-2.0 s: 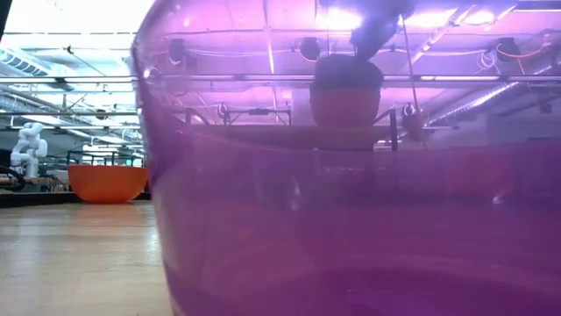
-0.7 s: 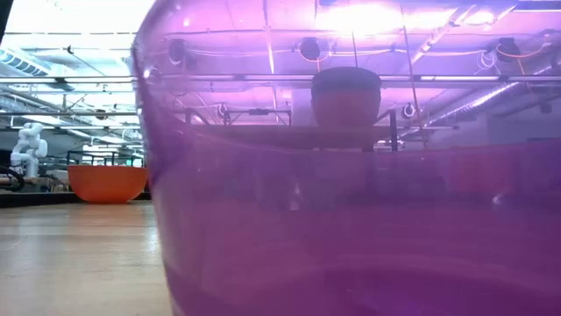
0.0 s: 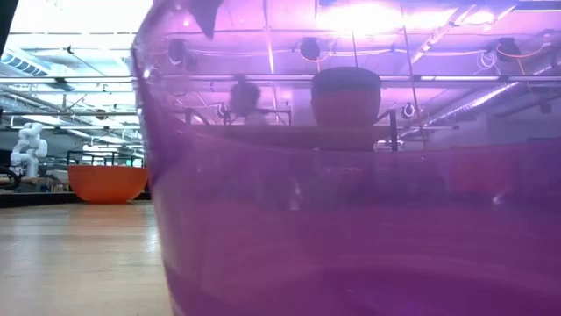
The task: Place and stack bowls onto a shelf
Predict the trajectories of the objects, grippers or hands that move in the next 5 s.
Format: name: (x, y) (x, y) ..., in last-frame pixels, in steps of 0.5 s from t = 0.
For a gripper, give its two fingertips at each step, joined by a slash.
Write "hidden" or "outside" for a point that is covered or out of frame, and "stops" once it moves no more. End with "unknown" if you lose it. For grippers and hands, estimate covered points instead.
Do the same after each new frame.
robot's left gripper: (207, 40)/(207, 40) (146, 74)/(147, 74) (95, 109)/(104, 112) (85, 145)/(93, 149) (80, 153)/(94, 157) (96, 155)/(104, 158) (91, 159)/(96, 161) (67, 164)/(70, 167) (89, 164)/(90, 168) (90, 166)/(92, 171) (86, 170)/(88, 174)

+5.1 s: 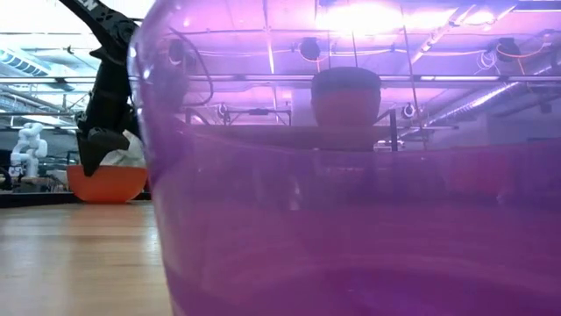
orange bowl: (107, 183) (79, 163) (139, 95) (199, 26) (236, 15) (266, 19) (264, 34) (240, 55) (234, 55) (268, 32) (293, 16)
robot's left gripper: (84, 172)/(87, 176) (81, 170)/(81, 170) (117, 120)/(117, 120) (206, 13)/(206, 13) outside outside (272, 7)/(272, 6) (228, 58)/(228, 57) (217, 18)/(217, 17) outside outside
robot's right gripper: outside outside outside outside outside outside outside (377, 13)/(373, 16) (367, 2)/(359, 7) (344, 15)/(336, 18) (351, 2)/(340, 8)

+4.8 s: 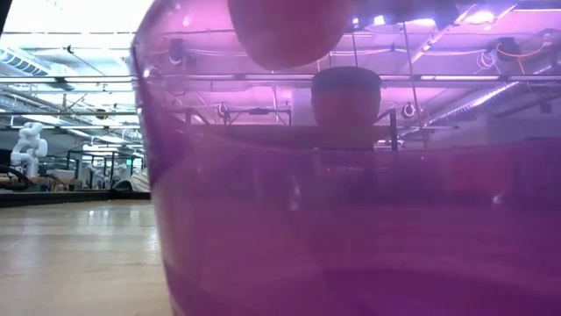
orange bowl: (288, 18) (300, 13) (311, 9) (303, 3) (306, 16) (300, 35) (262, 57) (201, 94) (169, 123) (158, 144) (147, 165)
robot's left gripper: outside (293, 1)/(293, 0) outside outside (311, 1)/(311, 1) (305, 21)/(305, 21) (261, 37)/(261, 37) (205, 63)/(205, 63) (146, 90)/(146, 90) (162, 108)/(161, 107) (144, 142)/(143, 141)
robot's right gripper: outside (351, 12)/(346, 16) outside (401, 9)/(396, 11) (406, 7)/(402, 9) (414, 9)/(409, 11) (414, 9)/(409, 11) (414, 2)/(408, 6) (405, 17)/(400, 22) (401, 23)/(396, 27) (405, 15)/(399, 20)

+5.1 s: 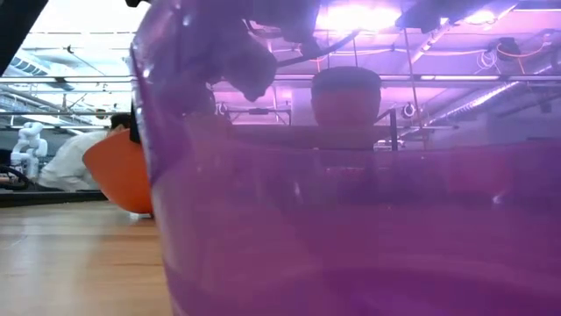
orange bowl: (145, 169) (154, 172) (163, 175) (167, 176) (167, 176) (167, 176) (167, 176) (167, 176) (163, 176) (166, 169) (193, 135)
robot's left gripper: (145, 142)/(144, 141) (151, 144)/(147, 138) (211, 82)/(211, 77) (213, 8)/(216, 2) outside outside outside stops
robot's right gripper: (405, 15)/(399, 20) (406, 15)/(399, 20) (415, 22)/(407, 26) (389, 20)/(381, 23) (339, 51)/(332, 52) (303, 85)/(297, 81) (271, 89)/(266, 84) (263, 121)/(254, 116) (266, 136)/(256, 130) (249, 143)/(240, 136) (239, 166)/(232, 160)

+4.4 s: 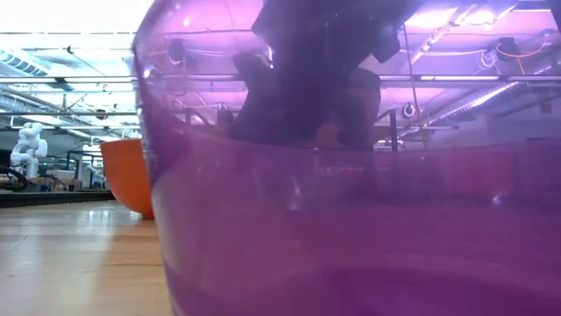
orange bowl: (160, 176) (188, 142) (215, 107) (256, 67) (333, 22) (350, 37) (350, 70) (348, 81) stops
robot's left gripper: outside outside outside outside outside (209, 11)/(211, 8) (209, 18)/(212, 15) (209, 19)/(211, 16) (209, 20)/(212, 17) (209, 24)/(211, 21) (217, 25)/(218, 21)
robot's right gripper: (252, 145)/(243, 138) (248, 175)/(239, 167) (223, 152)/(223, 152) (275, 69)/(275, 69) (352, 13)/(352, 13) (360, 30)/(360, 30) (357, 63)/(357, 63) (356, 74)/(356, 74) (358, 63)/(355, 64) (365, 34)/(362, 33) outside

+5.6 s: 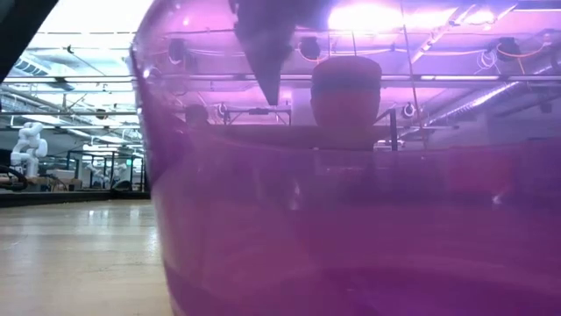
yellow bowl: hidden hidden hidden hidden hidden (257, 112) (251, 110) (242, 107) (239, 107) (244, 115) (245, 117)
robot's left gripper: (272, 104)/(272, 101) (298, 142)/(298, 140) (303, 162)/(303, 161) (302, 188)/(302, 188) (298, 198)/(299, 198) (254, 158)/(254, 158) (258, 71)/(258, 71) (246, 92)/(246, 92) (246, 110)/(246, 110) (250, 112)/(251, 112) (236, 70)/(237, 66)

